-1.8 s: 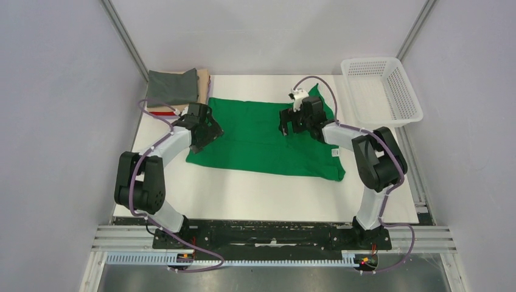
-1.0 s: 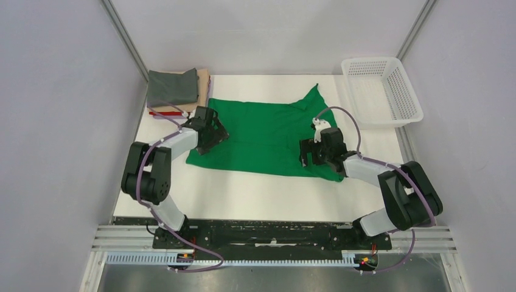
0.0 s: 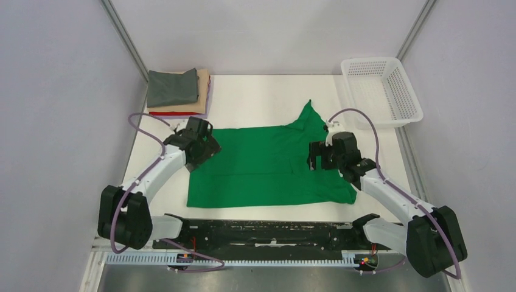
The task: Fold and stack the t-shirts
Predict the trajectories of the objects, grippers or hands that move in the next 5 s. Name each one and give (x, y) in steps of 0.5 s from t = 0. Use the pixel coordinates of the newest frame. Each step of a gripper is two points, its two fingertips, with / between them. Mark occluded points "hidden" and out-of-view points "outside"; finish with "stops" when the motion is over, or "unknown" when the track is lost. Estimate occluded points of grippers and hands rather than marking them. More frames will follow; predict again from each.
green t-shirt: (272, 165) (272, 165) (272, 165) (272, 165) (272, 165) (272, 165) (272, 165) (272, 170) (272, 177) stops
robot's left gripper: (198, 165)/(216, 152) (189, 133)/(202, 121) (194, 133)/(202, 126) (202, 134)/(204, 132) (203, 134)/(203, 134) (201, 131)/(201, 131) (202, 132)/(202, 132) (196, 141)/(196, 141) (193, 157)/(193, 157) (181, 172)/(198, 158) (209, 164)/(225, 151)
robot's right gripper: (307, 161)/(328, 157) (303, 120)/(323, 120) (303, 122)/(324, 122) (311, 118)/(332, 119) (302, 99)/(316, 99) (305, 103)/(309, 103) (314, 108)/(314, 108) (331, 129)/(331, 129) (334, 161)/(335, 161) (318, 181)/(338, 181) (305, 160)/(326, 161)

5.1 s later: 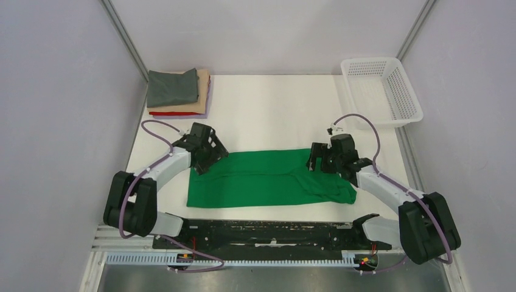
green t-shirt: (272, 178) (269, 169) (265, 145) (271, 141) (273, 140) (273, 140) (273, 140) (273, 142) (272, 143) (273, 136) (274, 129)
robot's left gripper: (209, 168)/(226, 156) (210, 172)/(226, 159) (232, 171)/(247, 159) (260, 175)/(277, 165) (226, 167)/(246, 159) (227, 190)/(241, 186) (237, 191)/(239, 191) (238, 192)/(238, 192) (233, 197)/(233, 197) (244, 173)/(244, 173) (253, 137)/(253, 137)
robot's right gripper: (307, 164)/(328, 166) (307, 145)/(327, 150) (284, 93)/(300, 98) (266, 80)/(280, 86) (276, 89)/(295, 88) (277, 167)/(296, 158) (283, 201)/(294, 185) (283, 207)/(287, 198) (283, 211)/(283, 211) (287, 181)/(287, 180) (293, 145)/(293, 145)

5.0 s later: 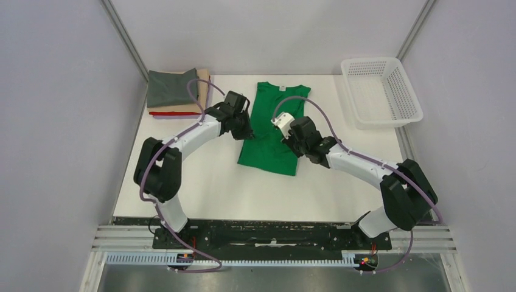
green t-shirt: (274, 129) (275, 124) (275, 124) (275, 124) (275, 124) (275, 124) (274, 126) (267, 136) (257, 145) (249, 147) (250, 143)
robot's left gripper: (253, 137)/(253, 137) (256, 121)/(256, 121) (245, 121)/(262, 117) (231, 138)/(251, 133) (235, 154)/(248, 149) (244, 151)/(244, 151) (243, 152)/(243, 152) (237, 156)/(237, 156) (219, 166)/(219, 166) (215, 153)/(215, 153) (221, 124)/(221, 124)
robot's right gripper: (293, 145)/(294, 144) (296, 131)/(296, 131) (290, 129)/(303, 119) (291, 137)/(310, 126) (288, 166)/(304, 152) (288, 174)/(297, 160) (291, 167)/(296, 158) (285, 173)/(285, 173) (271, 186)/(271, 186) (275, 154)/(275, 154) (280, 126)/(280, 125)

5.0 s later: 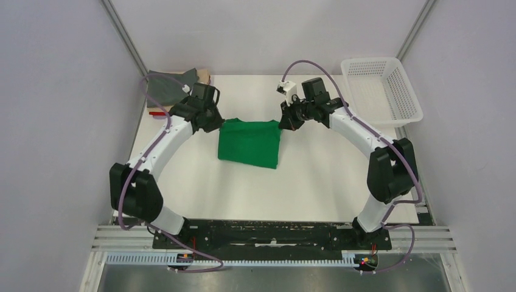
green t-shirt: (250, 143) (252, 140) (252, 139) (252, 139) (251, 138) (243, 130) (214, 102) (199, 84) (195, 72) (184, 72) (179, 79)
robot's left gripper: (221, 125)/(221, 125) (225, 115)/(227, 115) (220, 113)/(239, 106) (223, 133)/(241, 130) (234, 132)/(238, 131) (226, 119)/(226, 119) (203, 88)/(203, 88) (193, 67)/(193, 67) (192, 54)/(192, 54) (173, 54)/(173, 54) (164, 63)/(164, 63)
robot's right gripper: (280, 126)/(280, 126) (281, 120)/(282, 119) (284, 116)/(300, 107) (294, 123)/(312, 113) (300, 122)/(320, 112) (309, 123)/(330, 114) (314, 122)/(336, 113) (316, 121)/(339, 112) (318, 121)/(341, 113) (320, 121)/(344, 113) (321, 125)/(344, 117)

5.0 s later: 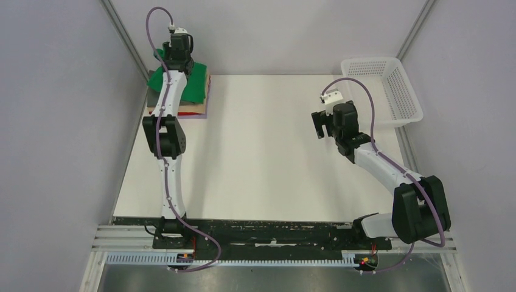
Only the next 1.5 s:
robot's left gripper: (164, 64)/(165, 64) (149, 68)/(169, 67) (171, 82)/(191, 76) (189, 152)/(207, 145)
robot's right gripper: (321, 125)/(344, 117) (323, 124)/(347, 117) (331, 134)/(355, 134) (337, 153)/(360, 156)

